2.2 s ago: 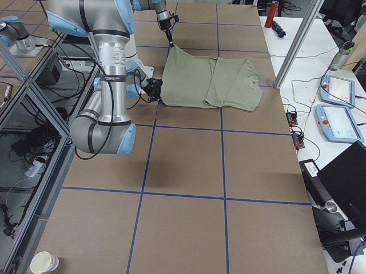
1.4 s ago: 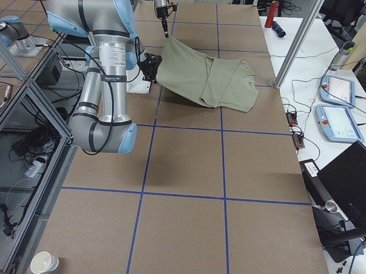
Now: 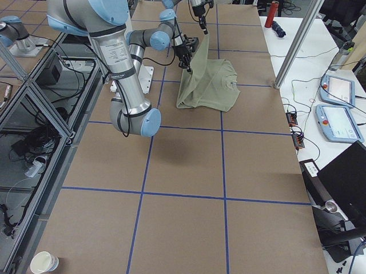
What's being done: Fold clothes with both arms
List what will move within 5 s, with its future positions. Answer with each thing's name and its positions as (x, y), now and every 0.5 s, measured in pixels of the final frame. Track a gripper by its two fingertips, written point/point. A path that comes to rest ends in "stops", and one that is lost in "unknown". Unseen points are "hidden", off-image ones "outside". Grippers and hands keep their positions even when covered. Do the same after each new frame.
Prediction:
olive green shirt: (208, 79) (210, 81) (211, 82) (212, 83) (212, 84) (212, 84) (212, 84) (212, 84) (212, 84) (215, 82) (221, 76)
robot's left gripper: (207, 35)/(207, 35) (222, 44)/(222, 44) (229, 53)/(229, 53) (230, 54)/(230, 54) (229, 52)/(229, 54) (216, 46)/(213, 51) (201, 51)/(199, 54) (196, 55)/(195, 57) (194, 57)/(194, 58) (195, 58)/(195, 58) (207, 49)/(207, 49)
robot's right gripper: (191, 72)/(191, 72) (213, 81)/(213, 81) (230, 92)/(230, 92) (235, 97)/(235, 98) (235, 97)/(234, 102) (229, 90)/(227, 100) (227, 88)/(225, 98) stops

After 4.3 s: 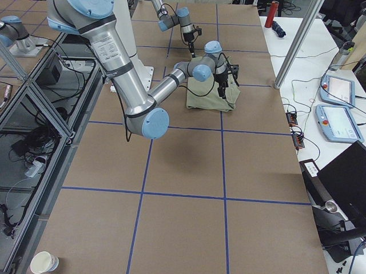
olive green shirt: (212, 84) (219, 79) (225, 73) (231, 68) stops
robot's left gripper: (194, 58)/(194, 58) (199, 55)/(198, 55) (223, 43)/(223, 43) (249, 44)/(249, 44) (249, 37)/(247, 41) (237, 35)/(235, 41) (229, 42)/(227, 46) stops
robot's right gripper: (227, 88)/(225, 99) (227, 88)/(224, 98) (227, 87)/(225, 97) (223, 82)/(221, 93) (220, 75)/(217, 86) (229, 73)/(224, 82) (230, 78)/(227, 86) (230, 82)/(227, 89) (229, 83)/(226, 89) stops

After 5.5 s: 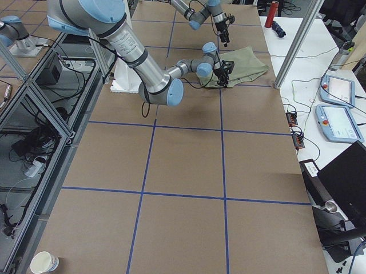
olive green shirt: (232, 68) (226, 73) (221, 77) (215, 81) (213, 83) stops
robot's right gripper: (227, 84)/(226, 88) (226, 86)/(226, 86) (215, 83)/(215, 83) (195, 89)/(194, 89) (192, 88)/(191, 93) (193, 81)/(193, 89) (195, 86)/(195, 93) (195, 89)/(195, 95) (195, 92)/(196, 97) (193, 99)/(194, 104) (193, 101)/(194, 106)

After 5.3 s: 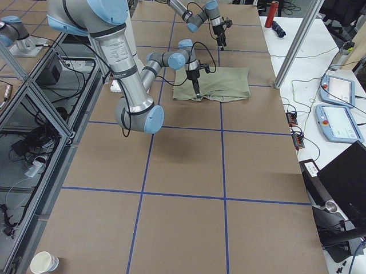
robot's left gripper: (225, 47)/(223, 51) (225, 47)/(223, 51) (225, 48)/(223, 52) (225, 48)/(223, 52) (225, 48)/(223, 52) (225, 48)/(222, 52) (224, 49)/(222, 53) (224, 49)/(221, 53) (218, 52)/(215, 55) (199, 55)/(197, 56) (185, 59)/(187, 61)
robot's right gripper: (198, 93)/(199, 99) (210, 87)/(211, 95) (212, 89)/(214, 95) (213, 91)/(214, 93) (213, 91)/(213, 94) (213, 93)/(213, 93) (210, 99)/(210, 100) (208, 95)/(209, 100) (203, 82)/(203, 93) (192, 80)/(189, 93) (189, 82)/(184, 95)

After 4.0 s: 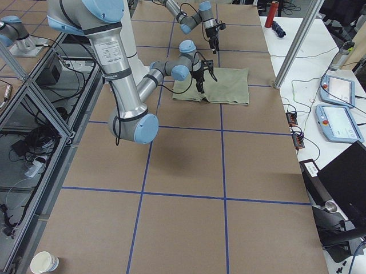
robot's left gripper: (218, 52)/(215, 55) (199, 55)/(197, 56) (185, 60)/(186, 61) (179, 64)/(181, 66) (176, 66)/(178, 67) stops
robot's right gripper: (203, 82)/(203, 93) (192, 80)/(188, 93) (189, 82)/(184, 95) (189, 83)/(185, 96) (190, 83)/(185, 96) (189, 84)/(185, 96) (189, 84)/(185, 96) (189, 85)/(184, 97) (186, 82)/(178, 92) (184, 86)/(177, 95) (184, 86)/(176, 95)

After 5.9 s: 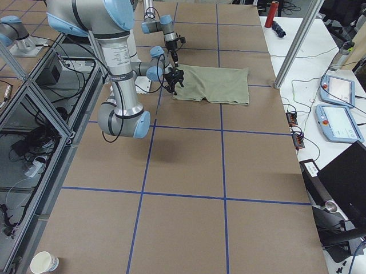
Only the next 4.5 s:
olive green shirt: (212, 84) (212, 84) (212, 84) (213, 83) (206, 83) (199, 83) (193, 83) (194, 83) stops
robot's left gripper: (177, 68)/(177, 68) (177, 67)/(177, 68) (177, 67)/(177, 68) (177, 63)/(177, 63) (168, 40)/(168, 40) (172, 43)/(172, 43) (192, 54)/(192, 54) (206, 59)/(206, 59) (211, 60)/(211, 60) (214, 55)/(214, 58)
robot's right gripper: (183, 88)/(176, 95) (182, 88)/(177, 94) (181, 89)/(180, 91) (181, 85)/(181, 85) (168, 67)/(168, 68) (171, 67)/(171, 67) (189, 75)/(188, 75) (198, 83)/(197, 83) (203, 84)/(202, 84) (207, 77)/(203, 83)

